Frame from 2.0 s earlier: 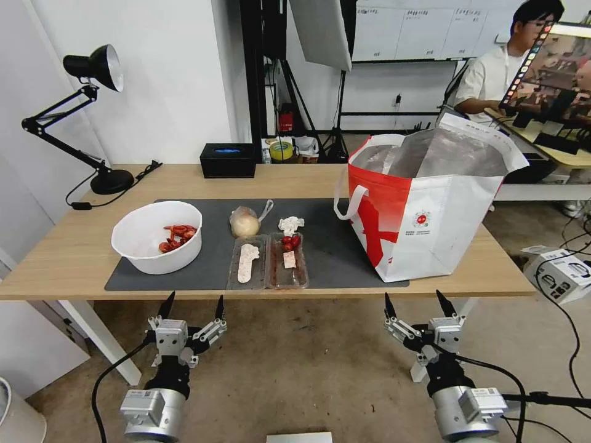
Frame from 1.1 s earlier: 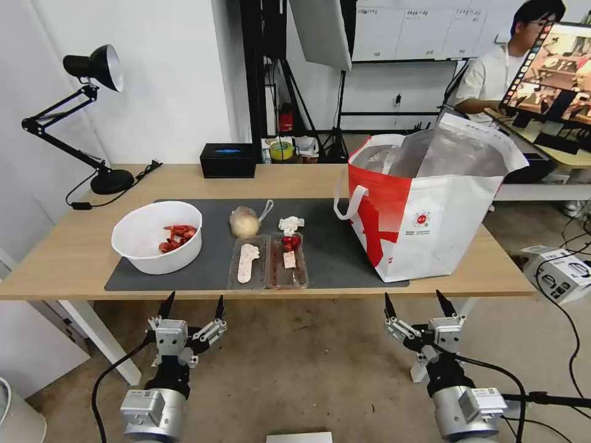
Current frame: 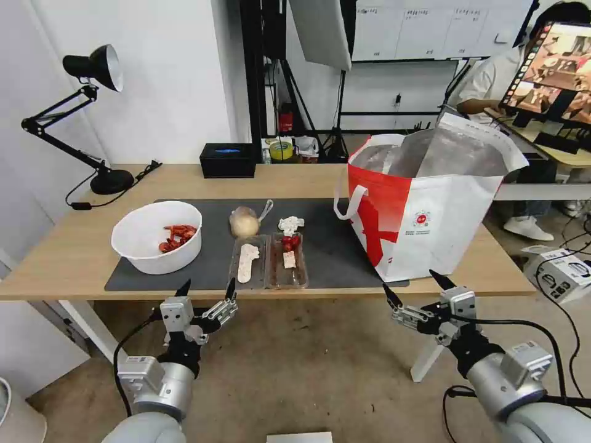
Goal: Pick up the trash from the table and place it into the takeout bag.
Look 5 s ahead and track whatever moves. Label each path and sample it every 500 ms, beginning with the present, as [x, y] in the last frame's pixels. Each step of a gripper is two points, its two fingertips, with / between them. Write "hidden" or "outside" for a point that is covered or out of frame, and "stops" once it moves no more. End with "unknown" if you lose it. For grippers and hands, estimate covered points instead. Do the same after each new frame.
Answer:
robot's left gripper: [189, 283]/[234, 280] [191, 284]/[236, 280] [229, 291]/[254, 264] [251, 303]/[269, 271] [251, 302]/[268, 270] [249, 298]/[264, 267] [250, 297]/[264, 265] [249, 297]/[263, 265] [248, 295]/[262, 263] [250, 292]/[262, 259] [248, 286]/[258, 253]
robot's right gripper: [431, 274]/[385, 287] [428, 274]/[383, 287] [420, 274]/[375, 287] [421, 275]/[376, 288] [422, 277]/[377, 290] [422, 279]/[377, 292] [422, 280]/[377, 293] stops

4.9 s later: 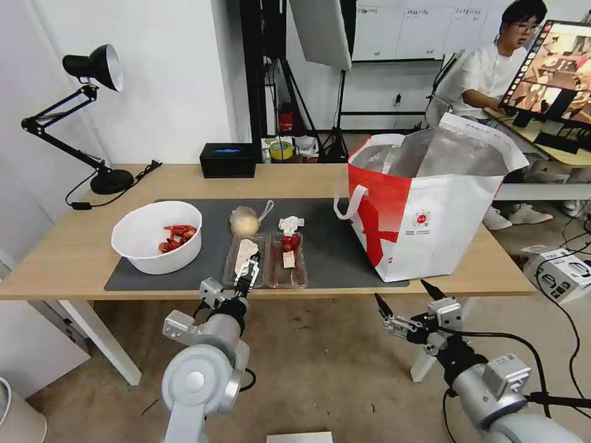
clear plastic clamshell container: [266, 260] [268, 259] [278, 254] [286, 258] stops
robot's left gripper: [248, 287]/[259, 254] [249, 284]/[260, 251] [252, 280]/[262, 247] [257, 269]/[269, 238] [262, 247]/[290, 230] [282, 239]/[300, 246] [289, 256]/[289, 256] [286, 259]/[286, 259] [283, 259]/[283, 259] stops
robot's right gripper: [422, 284]/[377, 296] [423, 284]/[377, 297] [424, 284]/[378, 297] [426, 284]/[380, 296] [428, 282]/[381, 295] [420, 279]/[379, 282] [404, 265]/[376, 257] [371, 252]/[351, 238] [339, 251]/[318, 234] [323, 249]/[299, 233] [307, 254]/[282, 238]

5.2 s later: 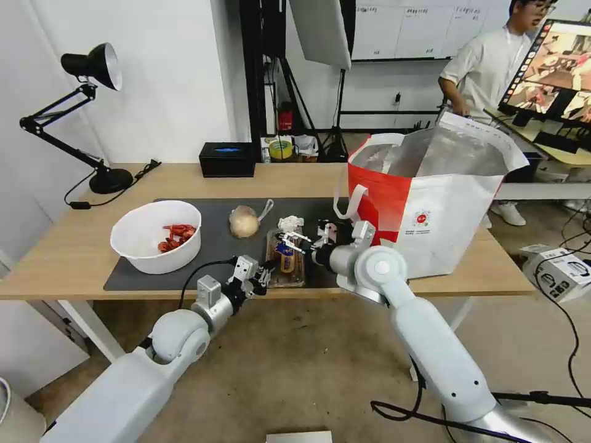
clear plastic clamshell container: [285, 258] [280, 259] [275, 259] [276, 259] [279, 252] [304, 191] [364, 127] [413, 132] [405, 153] [400, 164] hidden
robot's left gripper: [279, 259]/[279, 260] [268, 259]/[268, 259] [266, 258]/[267, 258] [266, 258]/[266, 258] [260, 255]/[260, 255] [245, 254]/[255, 258] [234, 255]/[262, 267] [235, 256]/[269, 270] stops
robot's right gripper: [302, 252]/[276, 236] [285, 254]/[258, 241] [285, 259]/[271, 253] [281, 255]/[280, 254] [285, 243]/[285, 243] [303, 181]/[303, 181] [389, 91]/[389, 91] [428, 125]/[427, 125] [417, 152]/[417, 152] [412, 156]/[409, 153] [415, 150]/[395, 136]

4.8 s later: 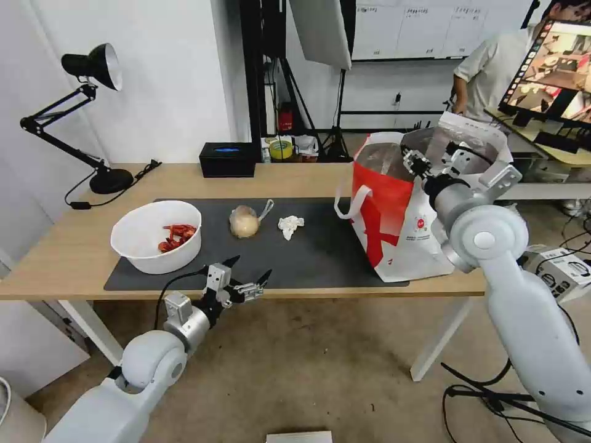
robot's left gripper: [237, 257]/[270, 271] [233, 253]/[267, 267] [227, 251]/[261, 265] [206, 264]/[241, 276] [201, 282]/[236, 295] [193, 293]/[229, 305] [194, 292]/[230, 304] [198, 294]/[234, 306] [197, 293]/[234, 305] [193, 289]/[228, 301] [194, 290]/[229, 301]
robot's right gripper: [416, 157]/[402, 146] [407, 140]/[372, 133] [383, 199]/[343, 217] [386, 261]/[347, 277] [389, 290]/[350, 301] [385, 296]/[347, 306] [367, 288]/[330, 298] [340, 255]/[305, 263] [319, 227]/[285, 231] [307, 208]/[275, 210] [305, 218]/[274, 221]

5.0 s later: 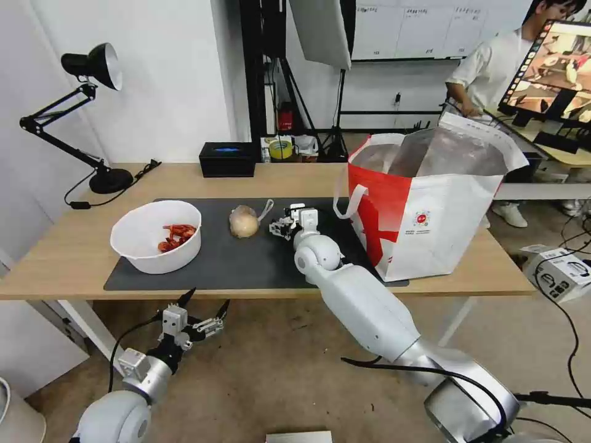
crumpled white tissue: [290, 226] [289, 223] [286, 212] [290, 197] [342, 172] [392, 154] [433, 139] hidden hidden hidden hidden
robot's left gripper: [194, 290]/[229, 301] [193, 290]/[229, 301] [196, 290]/[231, 301] [198, 288]/[234, 299] [206, 288]/[242, 301] [216, 287]/[251, 300] [212, 287]/[248, 300] [213, 286]/[249, 298] [211, 284]/[246, 296] [206, 288]/[241, 300] [204, 294]/[239, 305]
robot's right gripper: [305, 218]/[274, 221] [298, 221]/[277, 223] [289, 212]/[285, 212] [297, 200]/[297, 200] [363, 155]/[363, 155] [445, 126]/[445, 126] [447, 143]/[430, 141] [449, 144]/[410, 143] [396, 187]/[355, 199] [401, 275]/[360, 285] [387, 302]/[349, 310]

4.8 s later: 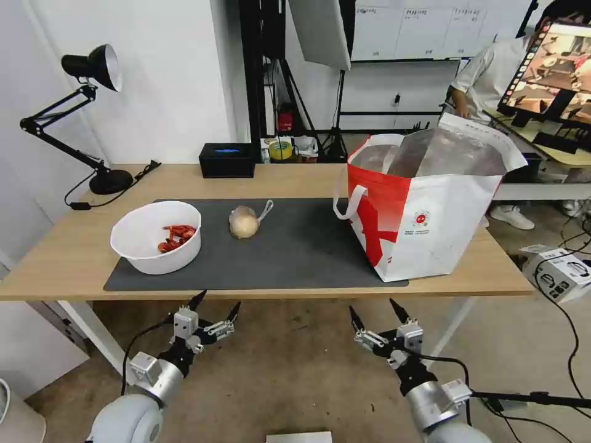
round bun in knotted plastic bag: [246, 221] [246, 221] [246, 221] [246, 221] [246, 221] [246, 221] [246, 221] [246, 220] [253, 198] [262, 171] [309, 140]
robot's right gripper: [390, 301]/[352, 309] [386, 303]/[347, 311] [357, 271]/[322, 280] [304, 235]/[272, 246] [278, 210]/[246, 218] [266, 208]/[236, 217] [258, 211]/[228, 221] [253, 220]/[231, 227] [253, 224]/[247, 226] [251, 206]/[249, 206] [309, 133]/[307, 134]

